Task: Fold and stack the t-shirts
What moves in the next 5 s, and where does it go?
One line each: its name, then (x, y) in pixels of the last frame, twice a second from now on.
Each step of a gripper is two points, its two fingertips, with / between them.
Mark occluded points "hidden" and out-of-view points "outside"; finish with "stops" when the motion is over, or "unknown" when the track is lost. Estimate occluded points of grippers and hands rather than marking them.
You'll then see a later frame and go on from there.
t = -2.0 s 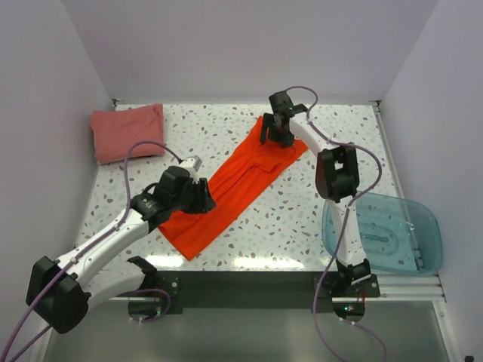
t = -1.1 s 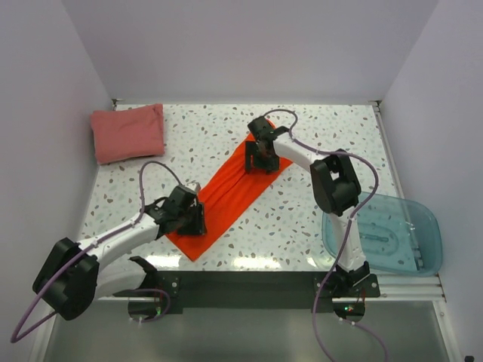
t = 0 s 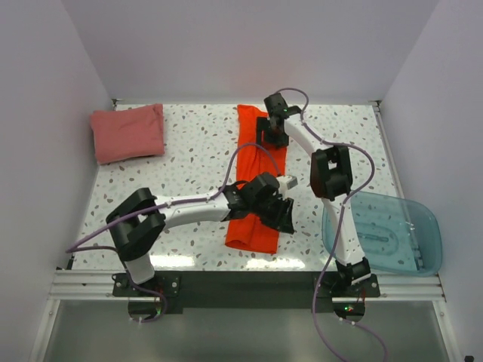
robot's left gripper: (285, 228)/(293, 232) (242, 176)/(251, 177) (218, 184)/(227, 184) (213, 192)/(223, 191) (209, 193)/(219, 192) (207, 196)/(217, 194) (206, 198)/(216, 197) (206, 200)/(216, 199) (209, 201)/(218, 200) (209, 206)/(219, 205) (214, 216)/(223, 217)
robot's right gripper: (259, 147)/(275, 148) (278, 146)/(298, 147) (260, 240)/(276, 238) (243, 246)/(257, 243) (243, 246)/(254, 243) (249, 244)/(253, 243) (256, 243)/(257, 242) (257, 249)/(260, 248) (255, 239)/(267, 235) (256, 237)/(268, 234) (254, 247)/(269, 244)

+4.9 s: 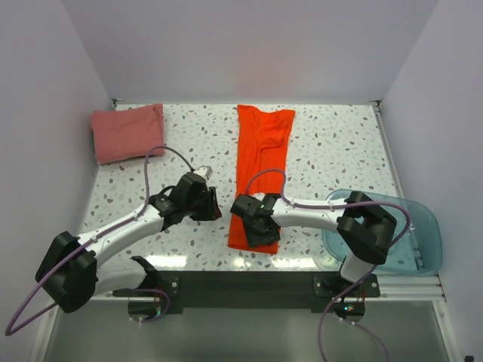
orange t-shirt: (260, 178) (260, 178) (260, 178) (260, 178) (260, 178) (260, 178) (260, 176) (261, 172) (262, 163) (262, 154) (262, 152)
robot's left gripper: (211, 214)/(220, 214) (220, 224)/(230, 225) (219, 236)/(233, 237) (222, 237)/(235, 238) (226, 239)/(235, 240) (231, 242)/(233, 242) (232, 241)/(232, 241) (237, 219)/(237, 219) (243, 181)/(243, 181) (246, 159)/(246, 159) (247, 152)/(247, 152)
robot's right gripper: (254, 246)/(268, 243) (261, 243)/(281, 241) (266, 249)/(284, 250) (264, 249)/(281, 251) (265, 248)/(281, 251) (271, 249)/(278, 250) (274, 249)/(274, 249) (273, 229)/(274, 229) (273, 188)/(274, 188) (279, 168)/(279, 168) (281, 159)/(282, 160)

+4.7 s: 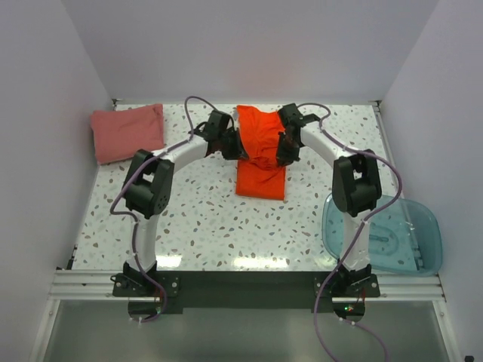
orange t-shirt: (262, 152) (263, 151) (263, 150) (263, 150) (263, 150) (263, 150) (263, 150) (263, 153) (262, 165) (261, 179) (260, 187)
robot's left gripper: (248, 157)/(248, 157) (238, 142)/(254, 138) (220, 164)/(238, 161) (226, 183)/(240, 181) (232, 183)/(246, 181) (233, 188)/(246, 186) (239, 191)/(244, 190) (241, 191)/(241, 191) (240, 203)/(240, 203) (235, 223)/(235, 223) (233, 227)/(233, 227)
robot's right gripper: (280, 166)/(281, 166) (278, 146)/(288, 149) (286, 170)/(299, 174) (280, 188)/(292, 192) (279, 189)/(290, 193) (277, 191)/(288, 195) (277, 193)/(283, 195) (280, 194)/(280, 194) (281, 208)/(281, 208) (281, 225)/(281, 225) (281, 231)/(281, 231)

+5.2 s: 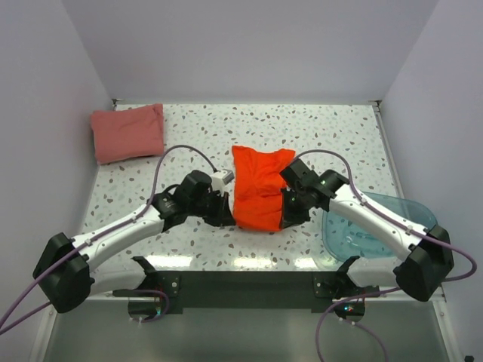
orange t-shirt: (260, 189) (260, 182) (264, 174) (266, 174) (266, 169) (266, 163) stops
robot's left gripper: (235, 222)/(235, 222) (243, 198)/(243, 198) (244, 170)/(244, 170) (245, 165)/(245, 165) (244, 146)/(244, 146) (229, 131)/(249, 129) (226, 163)/(244, 161) (235, 164)/(250, 162) (236, 165)/(250, 161) (251, 159)/(266, 156) (256, 159)/(257, 159)
robot's right gripper: (282, 226)/(282, 226) (281, 199)/(281, 199) (285, 171)/(285, 171) (285, 159)/(285, 159) (282, 140)/(282, 140) (278, 127)/(296, 132) (273, 149)/(290, 153) (269, 162)/(286, 166) stops

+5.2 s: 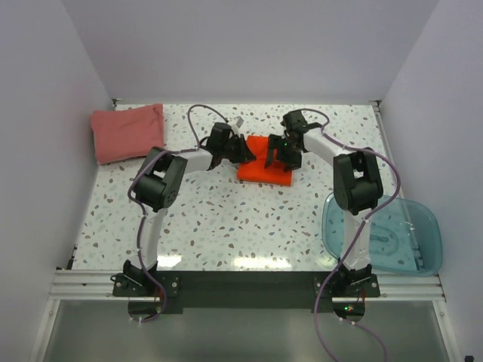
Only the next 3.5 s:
orange t-shirt: (266, 161) (221, 138) (175, 115) (146, 110) (127, 119) stops
robot's left gripper: (253, 158)/(253, 158) (211, 140)/(212, 140) (173, 113)/(174, 113) (128, 92)/(129, 92) (107, 116)/(118, 113) (82, 128)/(106, 118) (146, 141)/(174, 139) (194, 177)/(219, 179)
robot's right gripper: (266, 167)/(284, 171) (265, 167)/(286, 170) (266, 180)/(286, 184) (265, 180)/(286, 183) (267, 178)/(288, 182) (270, 173)/(292, 176) (274, 173)/(296, 176) (277, 177)/(300, 180)

